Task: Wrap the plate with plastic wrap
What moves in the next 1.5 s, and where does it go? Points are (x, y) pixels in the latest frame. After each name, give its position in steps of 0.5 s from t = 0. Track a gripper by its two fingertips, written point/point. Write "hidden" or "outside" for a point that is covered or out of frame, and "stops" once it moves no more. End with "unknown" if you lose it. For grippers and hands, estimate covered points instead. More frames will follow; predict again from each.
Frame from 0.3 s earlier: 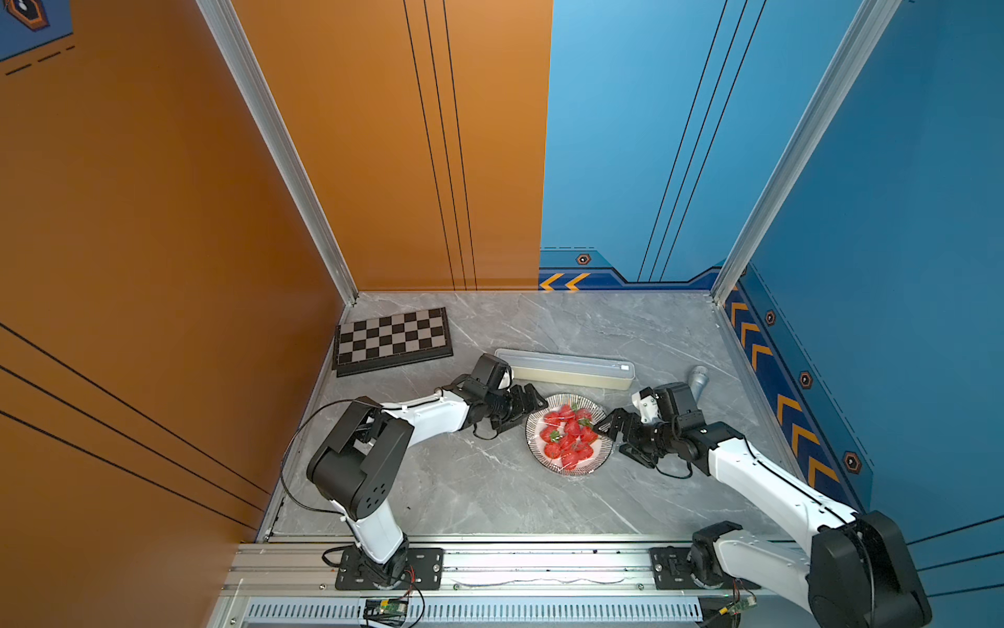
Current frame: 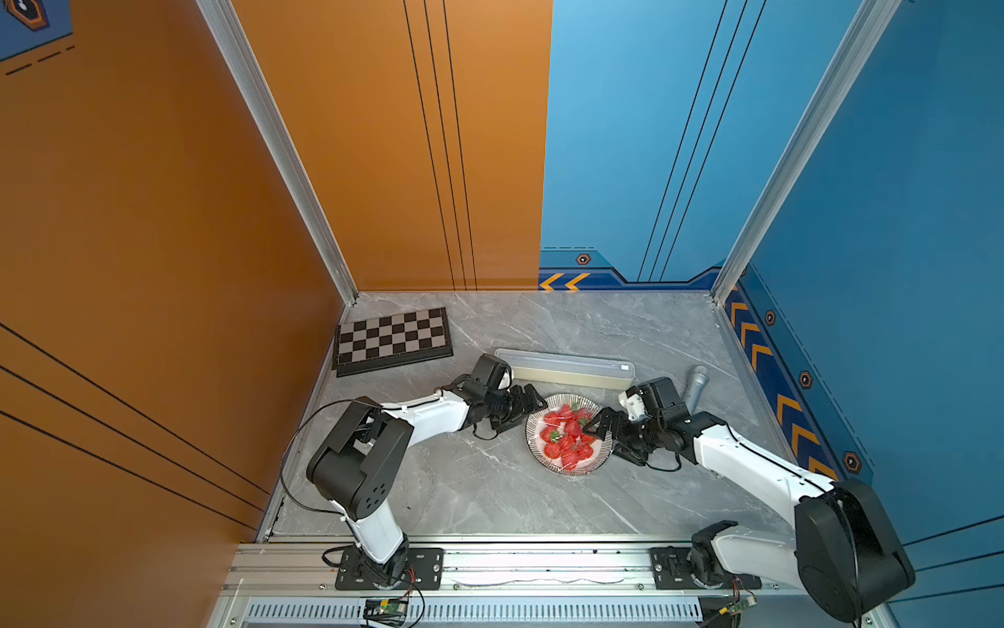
robot's left gripper: (523, 420)/(547, 406) (513, 419)/(541, 405) (427, 365)/(467, 359) (387, 377)/(426, 372)
robot's right gripper: (583, 431)/(609, 451) (585, 423)/(614, 442) (670, 373)/(709, 387) (653, 383)/(691, 390)

